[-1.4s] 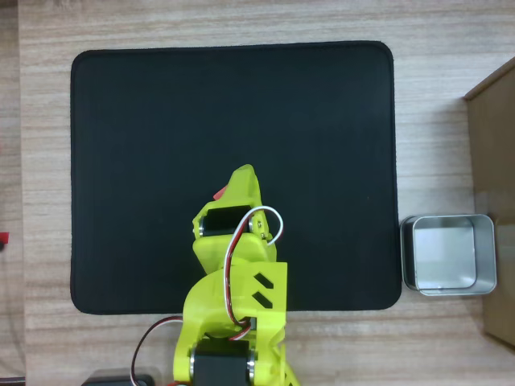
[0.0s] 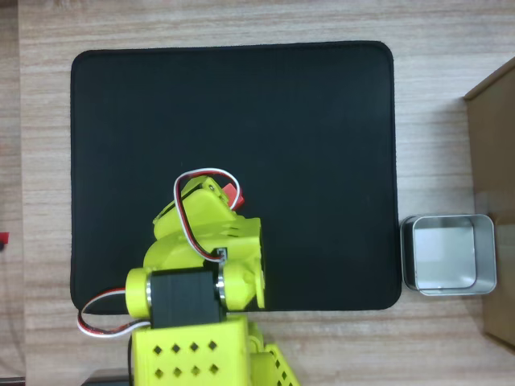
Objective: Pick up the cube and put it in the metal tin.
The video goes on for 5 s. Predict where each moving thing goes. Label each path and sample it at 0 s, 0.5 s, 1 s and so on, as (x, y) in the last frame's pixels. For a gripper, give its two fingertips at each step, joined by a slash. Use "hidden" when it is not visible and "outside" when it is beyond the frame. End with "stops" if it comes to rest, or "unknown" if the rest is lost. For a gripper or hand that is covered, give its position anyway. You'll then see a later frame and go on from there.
red cube: (229, 198) hidden hidden (259, 163) (334, 163) (447, 209) (480, 264) hidden (430, 248) stops
gripper: (228, 206)/(212, 185) (244, 214)/(227, 192) (246, 212)/(239, 202) (253, 180)/(246, 168) (313, 139)/(309, 125) (452, 211)/(454, 197) (488, 270)/(490, 256) (489, 227)/(490, 225) (376, 77)/(376, 77) (233, 121)/(233, 121) (236, 163)/(236, 163)

